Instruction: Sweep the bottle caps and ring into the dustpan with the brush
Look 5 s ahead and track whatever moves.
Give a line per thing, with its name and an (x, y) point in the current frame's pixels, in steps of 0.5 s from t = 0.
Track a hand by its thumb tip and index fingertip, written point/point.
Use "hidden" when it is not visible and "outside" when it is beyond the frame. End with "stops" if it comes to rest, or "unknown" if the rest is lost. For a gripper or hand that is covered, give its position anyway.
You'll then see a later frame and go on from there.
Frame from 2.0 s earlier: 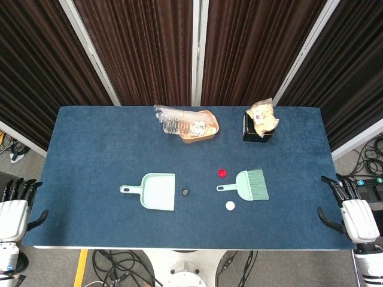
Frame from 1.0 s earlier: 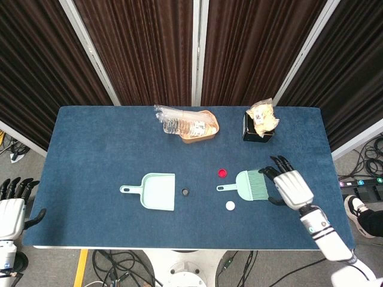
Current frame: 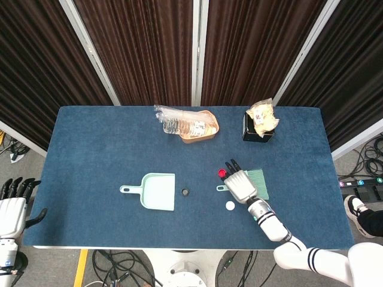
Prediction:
mint green dustpan: (153, 191) (153, 191) (153, 191) (153, 191) (153, 191) (153, 191) (153, 191) (153, 191) (155, 187) (158, 187) (161, 188)
mint green hand brush: (247, 185) (247, 185) (247, 184) (257, 176) (269, 170) (270, 173) (271, 174) (270, 175) (269, 175) (245, 173) (222, 176)
left robot hand: (47, 209)/(41, 181) (47, 209)/(41, 182) (47, 209)/(42, 181) (69, 196)/(69, 169) (113, 190)/(119, 172) (125, 196)/(132, 176) (129, 197)/(136, 177) (129, 197)/(136, 177) (130, 196)/(137, 176) (134, 192)/(143, 173) (138, 192)/(147, 173)
right robot hand: (228, 188)/(221, 177) (227, 189)/(220, 179) (226, 188)/(219, 178) (244, 181)/(236, 167) (258, 170)/(253, 155) (259, 172)/(255, 157) (259, 173)/(254, 158) (259, 173)/(254, 159) (259, 173)/(254, 159) (234, 172)/(229, 160) (212, 177)/(206, 166)

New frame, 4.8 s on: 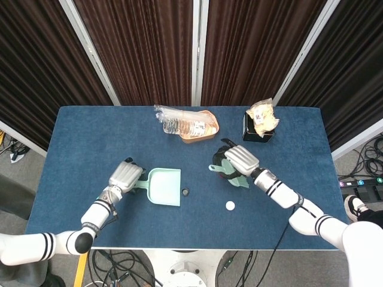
mint green dustpan: (159, 187) (164, 189) (170, 191) (172, 191) (176, 192) stops
mint green hand brush: (231, 172) (209, 181) (213, 193) (242, 199) (222, 196) (202, 193) (195, 191) (210, 187) (198, 191) (192, 191) (213, 185)
red bottle cap: (222, 173) hidden (197, 187) (197, 187) hidden hidden (204, 186) hidden hidden hidden (181, 183)
black ring: (186, 192) (186, 192) (190, 194) (192, 194) (195, 195) (197, 196) hidden (189, 197) hidden hidden (187, 194)
white bottle cap: (230, 206) (230, 206) (230, 206) (230, 206) hidden hidden (191, 205) (190, 206) (190, 205) (190, 204) (192, 202)
left robot hand: (136, 191)/(145, 172) (141, 193)/(150, 175) (146, 194)/(157, 176) (149, 194)/(160, 175) (153, 195)/(164, 176) (155, 196)/(167, 176) (156, 196)/(168, 176) (154, 195)/(166, 175) (156, 195)/(168, 175) (155, 194)/(167, 175) (154, 190)/(165, 170)
right robot hand: (219, 173)/(214, 162) (200, 184)/(195, 172) (206, 191)/(202, 181) (234, 200)/(232, 190) (211, 197)/(210, 187) (192, 194)/(191, 184) (188, 192)/(186, 182) (203, 188)/(201, 178) (191, 190)/(189, 180) (186, 190)/(184, 181) (205, 187)/(203, 176)

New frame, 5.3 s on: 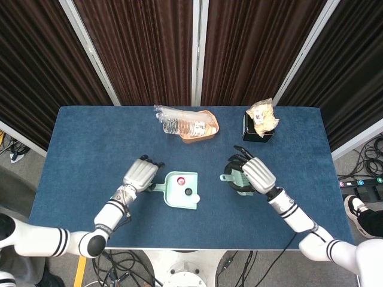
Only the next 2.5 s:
mint green hand brush: (240, 181) (239, 188) (207, 192) (194, 189) (215, 181) (234, 186)
white bottle cap: (195, 199) (195, 199) (195, 199) hidden (185, 200) (185, 200)
left robot hand: (154, 187)/(164, 165) (136, 177)/(142, 156) (126, 177)/(133, 156) (122, 179)/(128, 158) (119, 178)/(124, 157) (107, 182)/(111, 158)
right robot hand: (230, 183)/(226, 173) (227, 190)/(222, 180) (197, 193)/(193, 182) (184, 190)/(180, 180) (203, 185)/(198, 174) (238, 191)/(222, 169)

